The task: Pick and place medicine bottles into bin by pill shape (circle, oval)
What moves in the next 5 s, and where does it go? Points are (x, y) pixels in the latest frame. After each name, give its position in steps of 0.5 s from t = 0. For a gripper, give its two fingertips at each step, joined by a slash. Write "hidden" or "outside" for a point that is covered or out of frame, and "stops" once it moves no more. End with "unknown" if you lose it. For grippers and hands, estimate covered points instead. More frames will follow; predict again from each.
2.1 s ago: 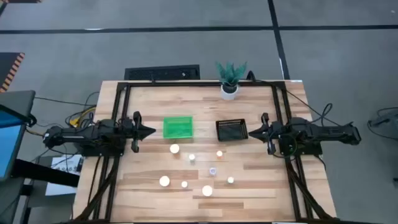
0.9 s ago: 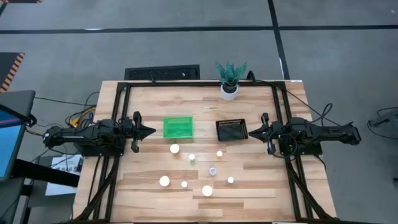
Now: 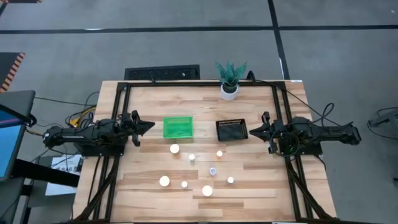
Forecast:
left gripper: (155, 123)/(155, 124) (145, 108)/(146, 109) (141, 104)/(139, 112) (144, 105)/(143, 114) stops
right gripper: (249, 131)/(249, 133) (257, 119)/(258, 125) (243, 140)/(245, 147) (245, 155)/(245, 162) (243, 164)/(243, 172) (236, 171)/(236, 181) (231, 174)/(231, 184) (230, 174)/(230, 184) (229, 175)/(229, 183) (229, 175)/(228, 181) (227, 172)/(226, 178)

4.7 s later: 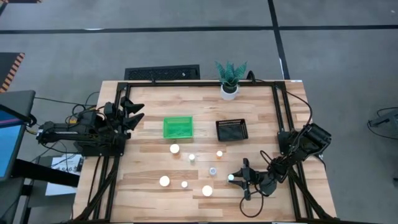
small teal bottle with white cap: (231, 179) (228, 173) (227, 160) (227, 143) (227, 126) (228, 126) (224, 127) stops
right gripper: (229, 175)/(228, 181) (226, 170)/(225, 175) (224, 158)/(224, 163) (224, 141)/(224, 146) (224, 124)/(224, 129) (225, 124)/(225, 129) (222, 125)/(222, 130) stops

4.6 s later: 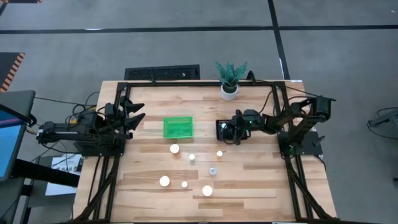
small teal bottle with white cap: (223, 128) (223, 127) (222, 127) (221, 127) (220, 129) (221, 129) (223, 128) (224, 127) (227, 126) (230, 127) (232, 126)
right gripper: (221, 125)/(221, 131) (221, 125)/(221, 130) (221, 125)/(220, 130) (221, 124)/(220, 130) (220, 126)/(220, 132) (221, 126)/(221, 132) (222, 125)/(222, 131) (222, 124)/(223, 130) (224, 123)/(224, 129) (230, 121)/(227, 126) (234, 121)/(228, 124)

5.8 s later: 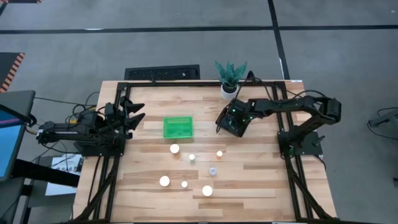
small teal bottle with white cap: (231, 123) hidden hidden hidden (238, 129) hidden hidden hidden (253, 150) (250, 147) (246, 146)
right gripper: (235, 122)/(228, 126) (237, 125)/(230, 128) (239, 128)/(231, 129) (241, 129)/(233, 129) (242, 129)/(235, 129) (243, 128)/(237, 127) (244, 131)/(241, 130) (248, 143)/(250, 142) (250, 149)/(256, 150) (247, 147)/(253, 148) (243, 144)/(249, 146)

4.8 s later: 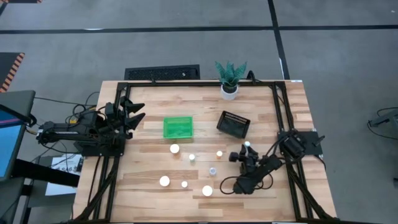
right gripper: (244, 144)/(250, 146) (243, 144)/(249, 146) (238, 148)/(245, 151) (236, 151)/(245, 154) (244, 143)/(249, 150) (245, 142)/(247, 149) (241, 143)/(245, 150) (240, 144)/(244, 150) (244, 144)/(247, 149) (250, 141)/(252, 145) (245, 140)/(248, 145)

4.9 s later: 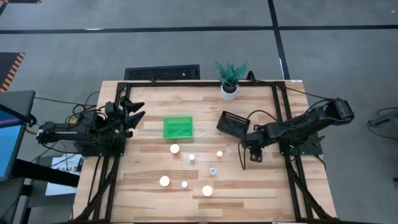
small teal bottle with white cap: hidden hidden hidden hidden (237, 134) (233, 119) (228, 118) (224, 121) (223, 121) (227, 125) (229, 126)
right gripper: (246, 140)/(248, 145) (244, 140)/(246, 145) (241, 139)/(243, 144) (238, 138)/(239, 143) (235, 131)/(235, 137) (232, 117)/(230, 122) (227, 116)/(225, 121) (223, 119)/(221, 124) stops

